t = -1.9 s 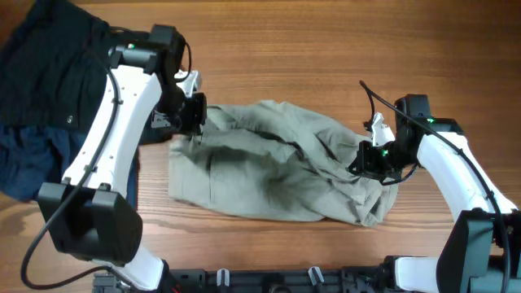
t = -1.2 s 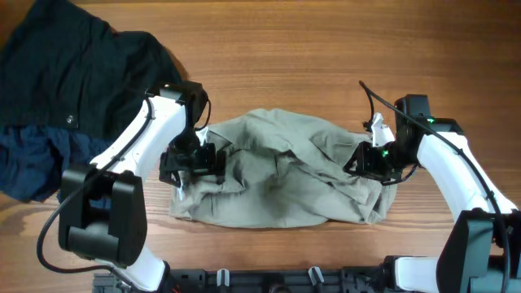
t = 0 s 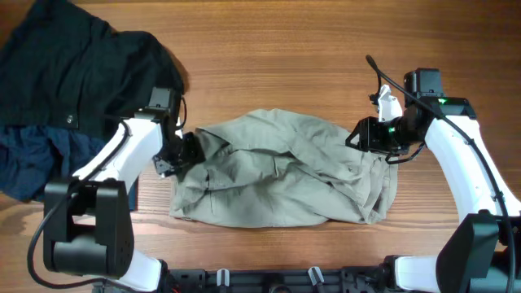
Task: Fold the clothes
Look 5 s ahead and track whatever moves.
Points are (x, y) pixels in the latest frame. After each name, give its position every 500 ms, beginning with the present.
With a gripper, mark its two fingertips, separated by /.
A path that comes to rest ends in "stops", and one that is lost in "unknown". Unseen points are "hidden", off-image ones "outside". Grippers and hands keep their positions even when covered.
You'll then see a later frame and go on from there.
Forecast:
grey-green shorts: (282, 171) (282, 170) (281, 169) (274, 143) (273, 154) (273, 156) (271, 160) (271, 161) (273, 163) (275, 164) (279, 167)
robot's left gripper: (180, 170)/(202, 161) (195, 156)/(195, 156) (195, 149)/(195, 149) (186, 71)/(186, 71) (172, 120)/(172, 120) (171, 126)/(177, 125) (168, 108)/(188, 104) (183, 105)/(196, 102) (195, 122)/(195, 122) (181, 144)/(181, 144) (171, 184)/(199, 174)
robot's right gripper: (348, 142)/(363, 145) (358, 152)/(372, 158) (348, 166)/(348, 166) (375, 90)/(375, 90) (380, 134)/(380, 134) (375, 152)/(375, 153) (368, 184)/(369, 184) (364, 190)/(364, 191) (364, 186)/(366, 187) (364, 184)/(366, 185) (369, 166)/(378, 172)

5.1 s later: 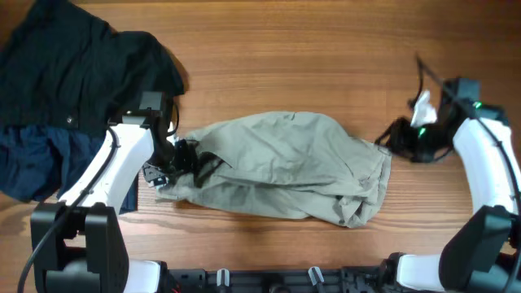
grey-green shorts: (279, 167) (278, 169) (276, 163) (273, 141) (281, 137) (284, 133) (289, 124) (289, 120) (287, 120) (283, 120) (319, 120)
robot's left gripper: (168, 181)/(196, 171) (182, 182)/(182, 182) (164, 164)/(198, 147) (158, 111)/(194, 93) (183, 118)/(219, 105) (226, 133)/(226, 133) (241, 97)/(241, 97) (202, 85)/(231, 79) (198, 96)/(232, 88) (198, 96)/(232, 89) (197, 101)/(231, 94)
robot's right gripper: (377, 143)/(388, 149) (324, 169)/(324, 169) (319, 190)/(319, 190) (324, 147)/(324, 148) (359, 107)/(361, 107) (346, 98)/(359, 103) (350, 91)/(367, 99) (384, 117)/(402, 132) (368, 142)/(394, 161) (348, 143)/(360, 151) (405, 140)/(405, 141)

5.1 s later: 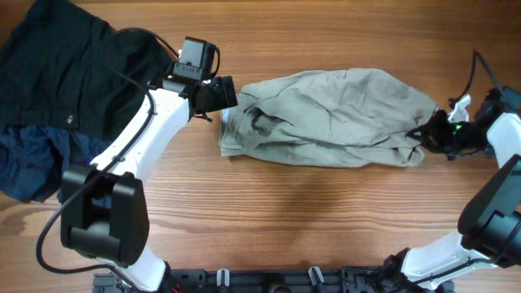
grey-green shorts: (328, 120) (270, 119) (262, 120) (301, 118) (308, 120) (291, 119) (269, 124) (271, 122) (267, 122) (261, 123) (260, 124)
robot's left gripper: (197, 102)/(231, 95) (181, 88)/(219, 80) (171, 92)/(206, 84) (223, 112)/(226, 111) (238, 125)/(238, 125) (242, 129)/(242, 129) (245, 129)/(245, 129) (245, 129)/(245, 129) (210, 126)/(214, 124) (162, 96)/(183, 88) (156, 97)/(176, 88)
robot's right gripper: (409, 132)/(409, 133) (311, 110)/(311, 110) (337, 110)/(338, 110) (387, 113)/(388, 113) (393, 114)/(394, 114) (334, 105)/(334, 105) (258, 120)/(258, 119) (253, 95)/(271, 89) (289, 83)/(307, 82) (266, 108)/(282, 107) (218, 121)/(218, 121)

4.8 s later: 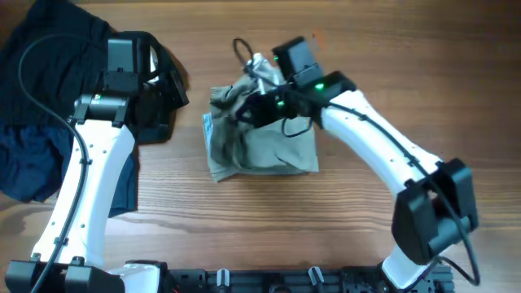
grey-green shorts: (260, 124) (260, 124) (260, 125) (261, 127) (263, 127) (262, 126) (262, 127) (259, 128) (256, 128) (255, 129) (248, 133)
robot's left gripper: (162, 97)/(183, 89) (148, 96)/(167, 86) (226, 95)/(226, 95) (240, 102)/(240, 102) (239, 116)/(239, 116) (238, 115)/(238, 115) (233, 113)/(233, 113) (233, 112)/(233, 112) (203, 98)/(237, 86) (192, 105)/(230, 94) (201, 108)/(239, 100)
robot's right gripper: (238, 115)/(238, 114) (206, 117)/(227, 113) (287, 116)/(287, 116) (274, 127)/(274, 127) (289, 126)/(289, 126) (296, 118)/(296, 118) (269, 143)/(269, 143) (276, 173)/(276, 173) (301, 120)/(327, 121) (292, 120)/(313, 109) (286, 120)/(305, 113)

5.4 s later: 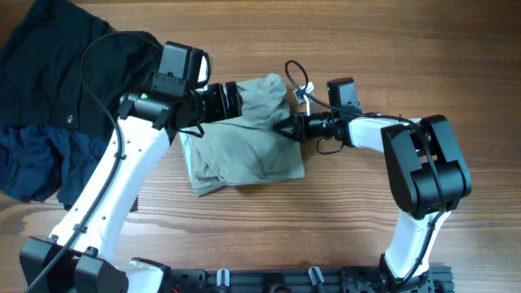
grey-green shorts: (242, 136) (293, 95) (410, 82) (478, 100) (484, 110) stops
robot's left gripper: (202, 108)/(241, 101) (202, 106)/(241, 98) (202, 106)/(241, 98) (205, 106)/(243, 97) (205, 105)/(243, 96) (205, 105)/(243, 96) (204, 105)/(243, 97) (203, 105)/(242, 96) (189, 99)/(233, 94) (171, 115)/(222, 111) (170, 118)/(220, 115)
robot's right gripper: (275, 129)/(276, 129) (310, 71)/(310, 71) (453, 87)/(453, 87) outside outside/(515, 170) outside (468, 98)/(468, 99) (492, 53)/(494, 55) (458, 71)/(489, 80) (453, 98)/(488, 118) (442, 103)/(468, 127)

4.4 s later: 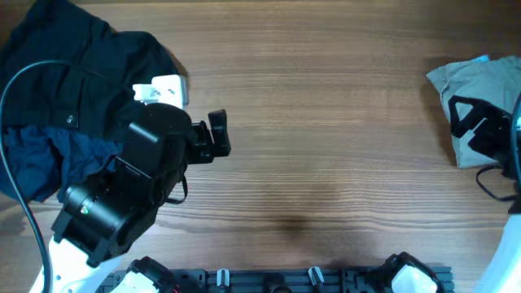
robot's left gripper: (172, 116)/(223, 112) (170, 117)/(221, 113) (175, 117)/(225, 114) (175, 108)/(226, 103) (158, 93)/(204, 109) (157, 147)/(198, 157) (153, 153)/(193, 160) stops
robot's right gripper: (453, 99)/(491, 117) (443, 102)/(471, 125) (440, 104)/(465, 128) (440, 104)/(466, 128) (442, 101)/(468, 125) (442, 101)/(468, 125) (443, 100)/(470, 123) (443, 100)/(470, 123) (435, 90)/(482, 104) (407, 118)/(450, 127) (387, 146)/(425, 153)

